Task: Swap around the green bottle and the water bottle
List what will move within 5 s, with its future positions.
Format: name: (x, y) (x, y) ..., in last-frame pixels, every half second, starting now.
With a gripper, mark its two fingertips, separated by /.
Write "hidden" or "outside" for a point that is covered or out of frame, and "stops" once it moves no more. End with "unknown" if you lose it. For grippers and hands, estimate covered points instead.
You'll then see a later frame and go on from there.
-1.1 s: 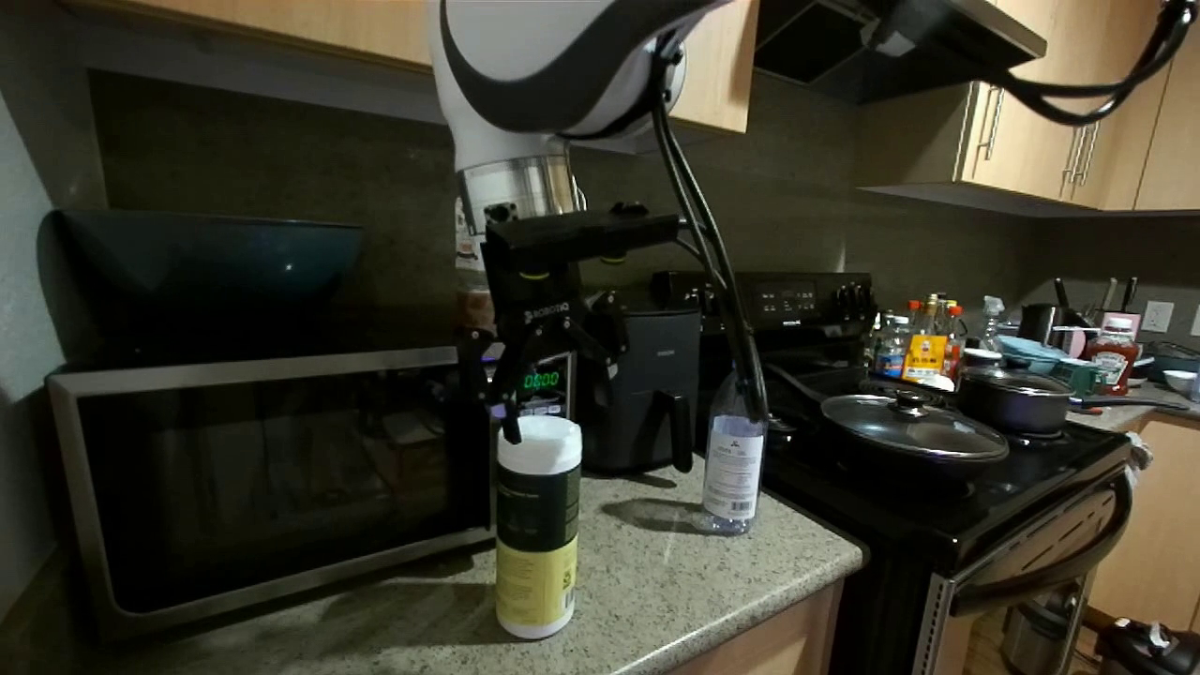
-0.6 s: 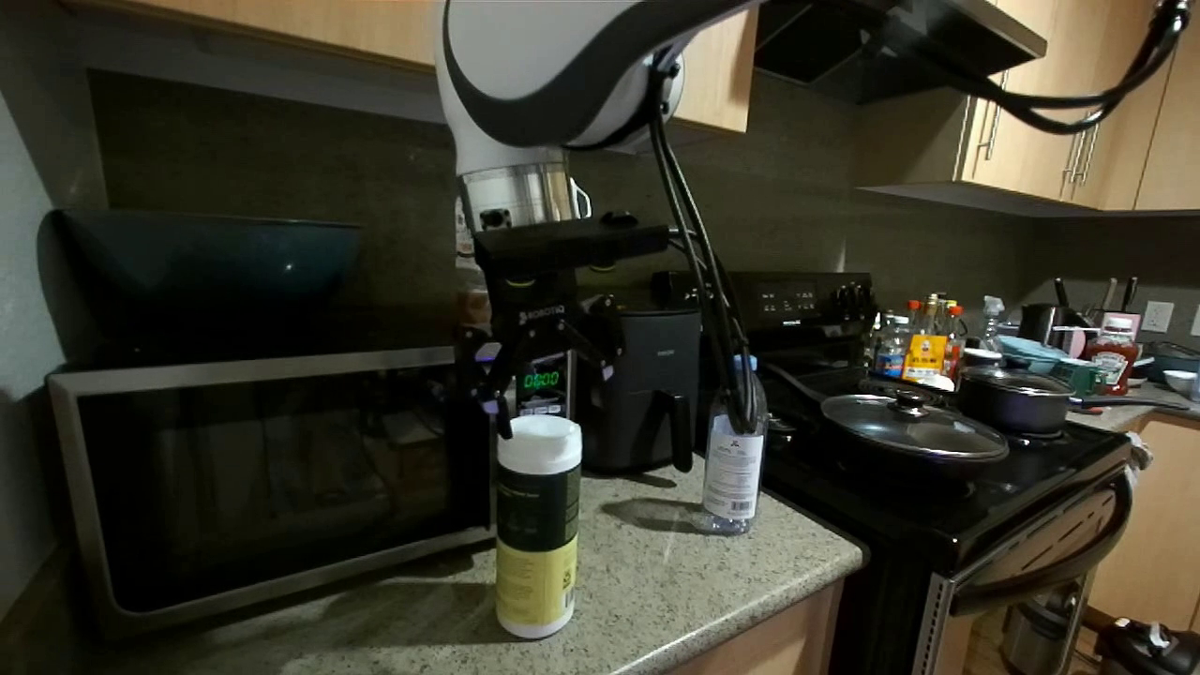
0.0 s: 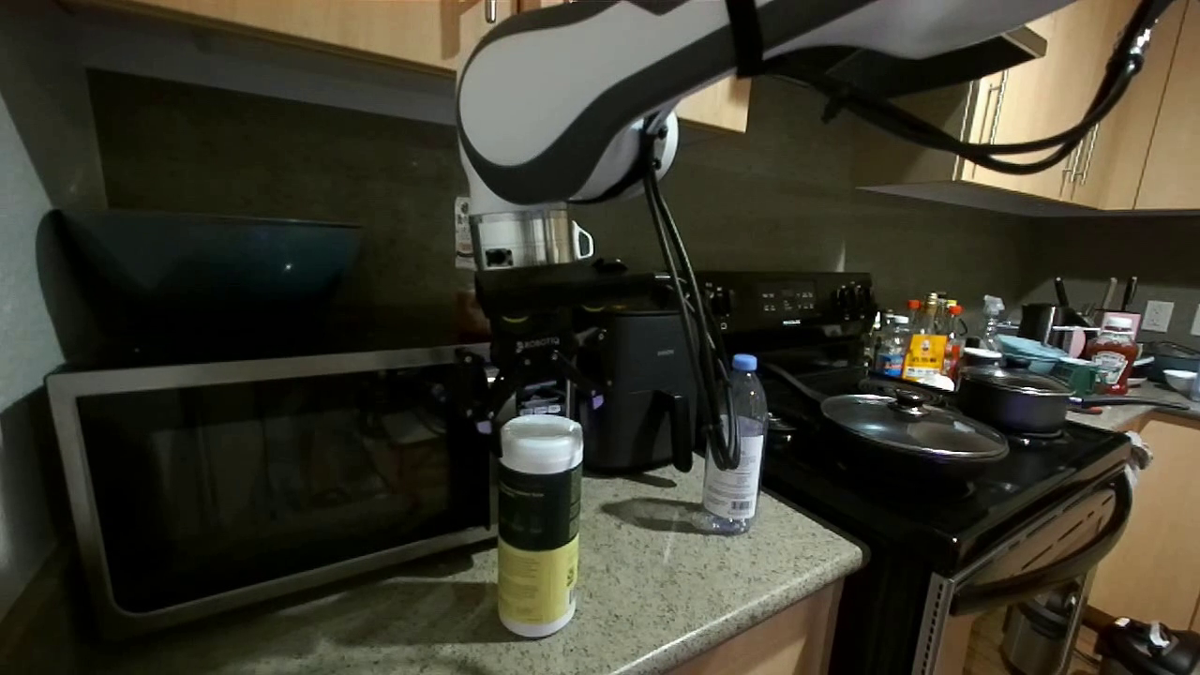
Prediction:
green and yellow wipes canister: (538, 527) (538, 527) (539, 526) (540, 525) (554, 521) (580, 513) (609, 509) (627, 508) stops
robot gripper: (499, 456)/(583, 443) (501, 459)/(581, 446) (506, 464)/(577, 447) (513, 468)/(572, 448) (530, 468)/(583, 446) (557, 463)/(606, 443) (590, 459)/(637, 442) (613, 459)/(660, 444) stops

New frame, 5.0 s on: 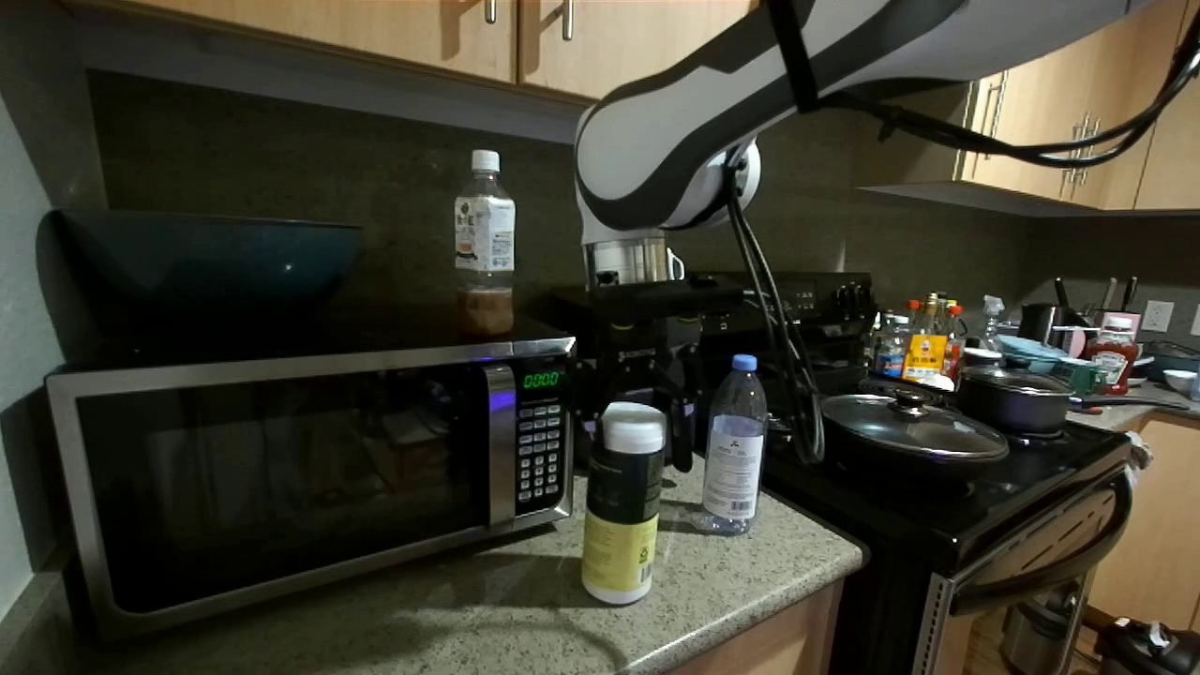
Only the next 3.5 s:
green and yellow wipes canister: (624, 502) (623, 497) (628, 491) (651, 486) (673, 482) stops
robot gripper: (606, 454)/(652, 439) (600, 446)/(651, 435) (607, 444)/(656, 433) (629, 441)/(678, 430) (648, 438)/(701, 428) (651, 433)/(722, 427) (647, 415)/(735, 407) (643, 371)/(735, 362)

